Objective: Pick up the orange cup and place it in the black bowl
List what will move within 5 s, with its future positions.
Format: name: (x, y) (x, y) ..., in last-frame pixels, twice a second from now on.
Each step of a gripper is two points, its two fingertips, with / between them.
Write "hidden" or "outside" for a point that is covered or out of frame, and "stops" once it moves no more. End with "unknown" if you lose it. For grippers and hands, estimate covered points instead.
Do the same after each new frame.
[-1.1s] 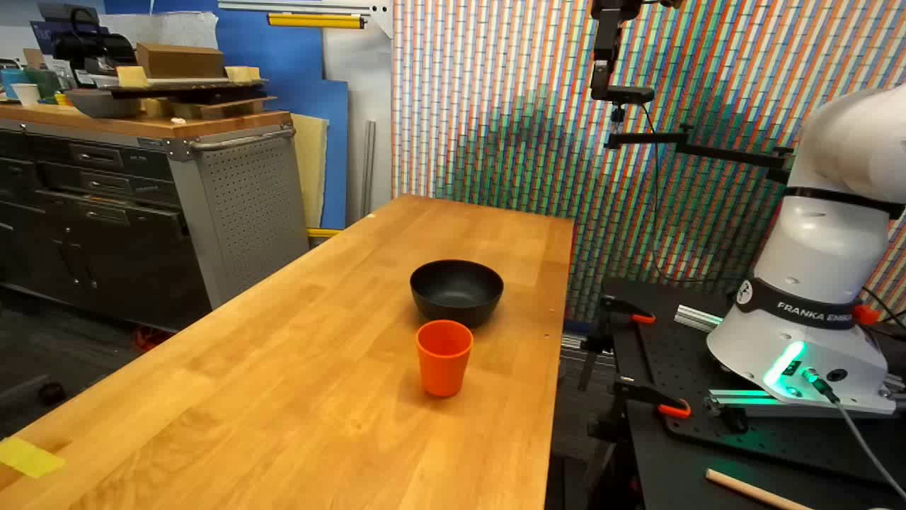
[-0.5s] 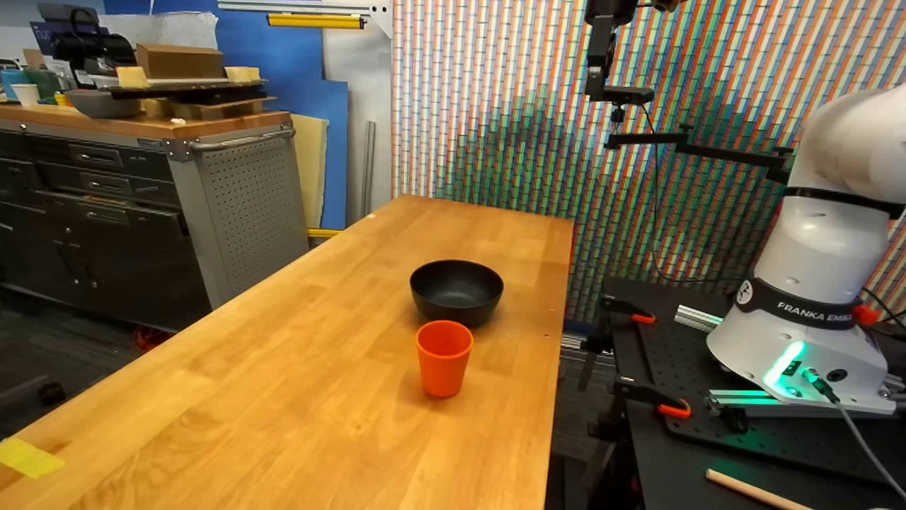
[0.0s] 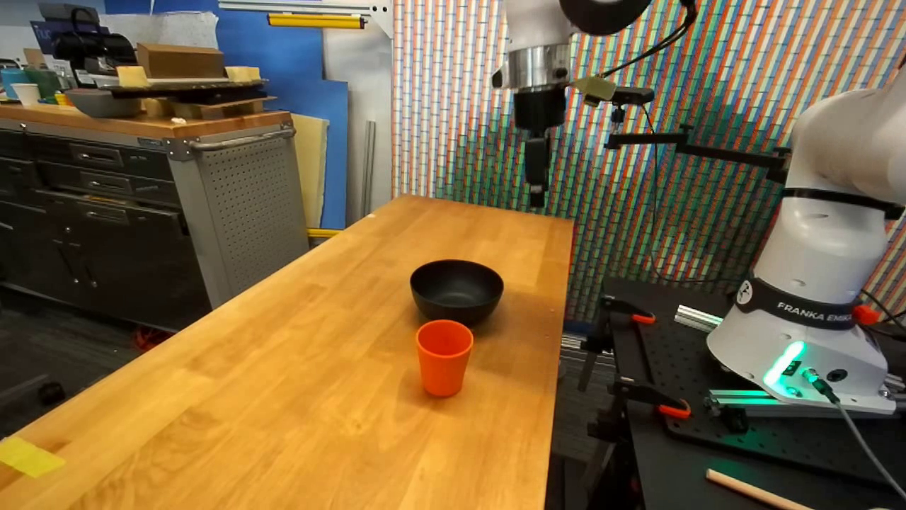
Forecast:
orange cup: (444, 357) (444, 357) (444, 357) (444, 357) (443, 317) (441, 266) (439, 215) (464, 214) (478, 272) (467, 284) (466, 287)
gripper: (542, 188)/(538, 204) (514, 262)/(514, 289) (479, 286)/(483, 322) (446, 305)/(449, 341) (440, 333)/(441, 347) (442, 319)/(442, 323) (442, 217)/(441, 220) (473, 214)/(471, 216) (492, 272)/(490, 274) (481, 283)/(480, 285) (470, 270)/(461, 283)

